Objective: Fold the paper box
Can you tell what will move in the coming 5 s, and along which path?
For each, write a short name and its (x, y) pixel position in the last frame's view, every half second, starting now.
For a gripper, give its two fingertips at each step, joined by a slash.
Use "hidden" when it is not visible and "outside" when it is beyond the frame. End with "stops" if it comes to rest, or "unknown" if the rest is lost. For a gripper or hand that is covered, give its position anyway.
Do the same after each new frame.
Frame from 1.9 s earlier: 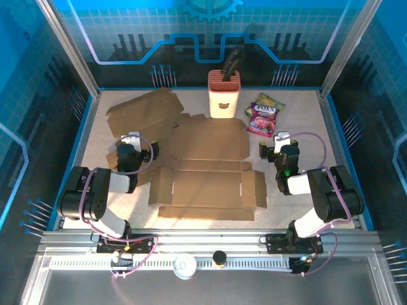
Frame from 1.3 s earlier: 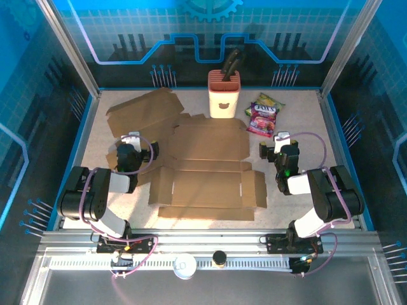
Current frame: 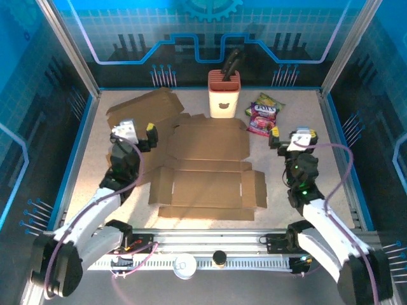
brown cardboard box: (208, 170) (208, 170) (208, 170) (208, 170) (208, 170) (210, 166) (212, 163) (213, 161) (214, 160) (217, 154) (231, 132)
robot's left gripper: (124, 128)/(149, 125) (153, 173)/(165, 164) (156, 207)/(166, 197) (159, 209)/(165, 200) (163, 202)/(164, 199) (167, 194)/(168, 194) (171, 187)/(171, 187) (172, 186)/(172, 186) (173, 186)/(173, 186) (170, 187)/(175, 179) (152, 158)/(165, 153)
robot's right gripper: (278, 127)/(305, 128) (271, 149)/(284, 155) (248, 179)/(260, 186) (247, 177)/(258, 186) (244, 181)/(254, 190) (232, 195)/(242, 205) (215, 201)/(225, 214) (209, 197)/(216, 210) (212, 194)/(215, 200) (217, 182)/(217, 182) (226, 133)/(226, 133)

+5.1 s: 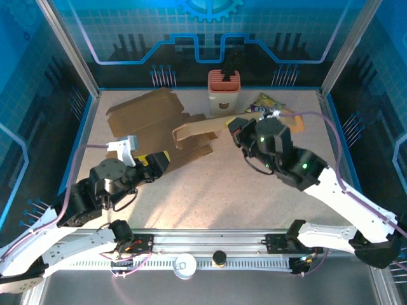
brown cardboard box: (234, 127) (254, 114) (260, 130) (244, 142) (242, 147) (239, 152) (237, 157) (236, 159) (234, 161) (234, 161) (235, 167)
robot's left gripper: (154, 156)/(168, 153) (165, 149)/(186, 158) (152, 151)/(175, 156) (169, 156)/(194, 163) (169, 150)/(193, 155) (174, 149)/(183, 151) (180, 159)/(181, 159) (180, 162)/(181, 162) (180, 163)/(180, 163) (180, 164)/(181, 165) (166, 161)/(183, 164)
robot's right gripper: (230, 123)/(230, 123) (245, 106)/(245, 106) (247, 106)/(247, 106) (229, 115)/(229, 115) (228, 120)/(228, 120) (227, 127)/(227, 127) (226, 126)/(228, 130) (228, 124)/(230, 132) (225, 128)/(227, 133) (227, 130)/(227, 131) (227, 140)/(227, 140)

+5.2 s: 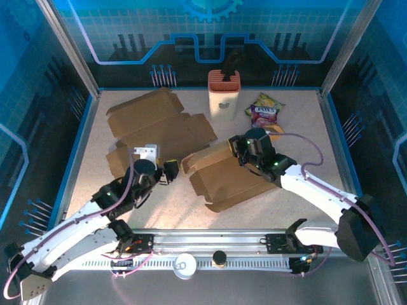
brown cardboard box: (235, 169) (236, 169) (244, 164) (255, 159) (258, 164) (262, 169) (264, 172) (265, 175) (263, 173) (259, 171) (258, 172)
robot's left gripper: (159, 161)/(175, 162) (157, 168)/(170, 167) (156, 164)/(169, 162) (163, 163)/(176, 162) (166, 162)/(178, 162) (170, 164)/(182, 165) (180, 163)/(191, 166) (198, 166)/(207, 173) (202, 167)/(212, 177) (203, 168)/(213, 178) (206, 166)/(214, 174)
robot's right gripper: (230, 141)/(230, 141) (230, 143)/(230, 143) (248, 148)/(248, 148) (260, 147)/(260, 147) (254, 139)/(254, 140) (250, 136)/(250, 136) (247, 137)/(247, 138) (248, 138)/(248, 138) (247, 136)/(247, 136) stops

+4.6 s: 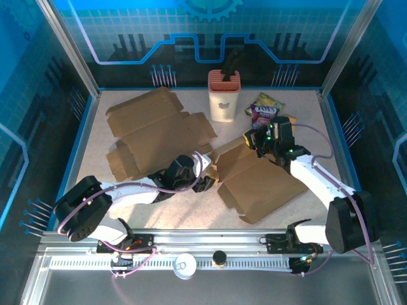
brown cardboard box: (258, 171) (258, 172) (257, 172) (254, 173) (252, 174) (252, 174) (251, 176) (248, 173) (232, 161) (223, 148) (218, 137)
robot's left gripper: (203, 168)/(213, 178) (207, 166)/(215, 175) (211, 168)/(218, 176) (209, 165)/(219, 171) (209, 162)/(218, 167) (210, 160)/(216, 162) (210, 159)/(210, 159) (207, 153)/(207, 154) (186, 137)/(186, 137) (177, 129)/(177, 129) (182, 132)/(182, 131)
robot's right gripper: (245, 136)/(245, 136) (243, 137)/(243, 137) (242, 137)/(242, 137) (242, 140)/(242, 140) (242, 140)/(242, 140) (242, 139)/(242, 140) (242, 140)/(242, 140) (242, 139)/(244, 150) (277, 123)/(281, 133) (286, 102)/(289, 108) (269, 94)/(270, 96)

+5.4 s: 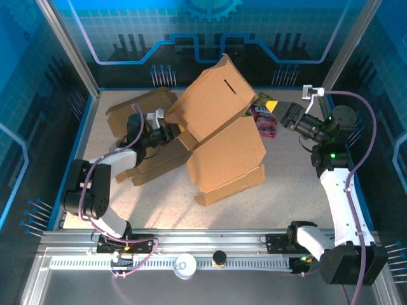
brown cardboard box: (219, 133) (215, 128) (212, 126) (212, 126) (213, 127) (214, 132) (216, 137) (218, 139) (221, 140) (222, 143) (223, 146)
robot's left gripper: (184, 129)/(184, 129) (186, 129)/(187, 129) (186, 129)/(187, 129) (186, 129)/(187, 129) (186, 129)/(187, 129) (187, 132)/(187, 132) (185, 136)/(185, 136) stops
robot's right gripper: (268, 104)/(270, 107) (260, 95)/(263, 99) (246, 98)/(251, 103) (237, 96)/(242, 100) (251, 95)/(255, 96) (245, 74)/(250, 75) (232, 83)/(236, 82) (242, 85)/(247, 84) (248, 79)/(253, 80) (234, 88)/(241, 88) (227, 98)/(239, 93)

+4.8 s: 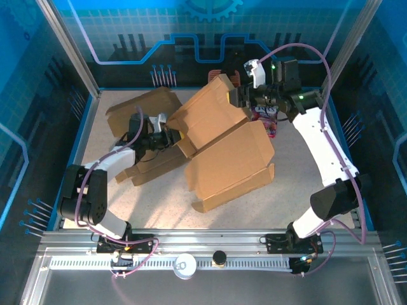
brown cardboard box: (223, 144) (223, 147) (225, 149) (226, 154) (224, 164) (224, 167) (225, 166) (223, 167) (222, 168) stops
robot's left gripper: (184, 137)/(184, 137) (184, 136)/(184, 136) (182, 136)/(182, 136) (179, 136)/(179, 136) (178, 144)/(179, 144) (184, 146)/(184, 145) (183, 143)/(184, 143) (184, 142)/(185, 142) (184, 143)/(185, 143) (184, 144)/(184, 144) (183, 144)/(189, 144)
robot's right gripper: (228, 96)/(238, 92) (227, 98)/(236, 92) (237, 95)/(239, 94) (243, 100)/(244, 99) (243, 119)/(244, 118) (248, 125)/(249, 124) (249, 128)/(254, 128) (251, 130)/(252, 130) (251, 133)/(252, 133) (251, 135)/(252, 135) (253, 137)/(253, 137)

